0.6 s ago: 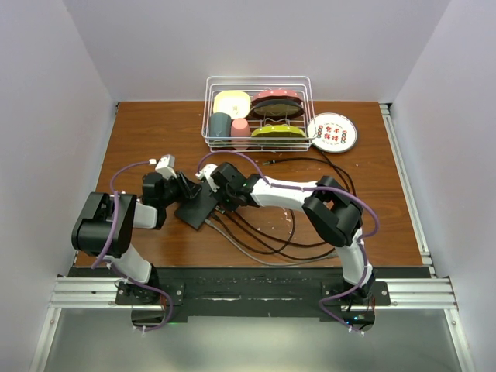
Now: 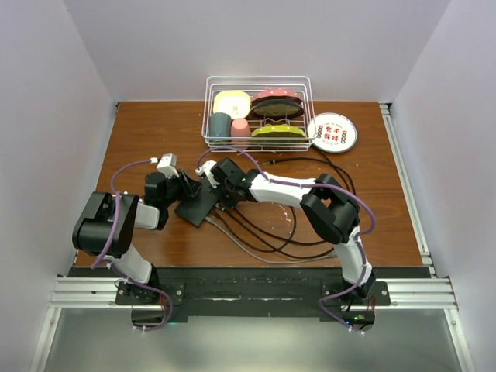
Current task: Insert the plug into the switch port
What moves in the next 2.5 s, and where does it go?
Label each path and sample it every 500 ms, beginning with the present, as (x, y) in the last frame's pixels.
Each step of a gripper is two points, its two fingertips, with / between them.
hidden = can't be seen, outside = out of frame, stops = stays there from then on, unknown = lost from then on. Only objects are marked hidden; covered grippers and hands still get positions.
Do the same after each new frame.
robot's left gripper: (197, 184)/(202, 184) (194, 184)/(201, 183) (181, 180)/(200, 178) (162, 177)/(185, 173) stops
robot's right gripper: (225, 202)/(225, 202) (224, 205)/(224, 204) (202, 190)/(217, 175) (221, 187)/(242, 168) (246, 181)/(272, 168) (252, 176)/(279, 166)

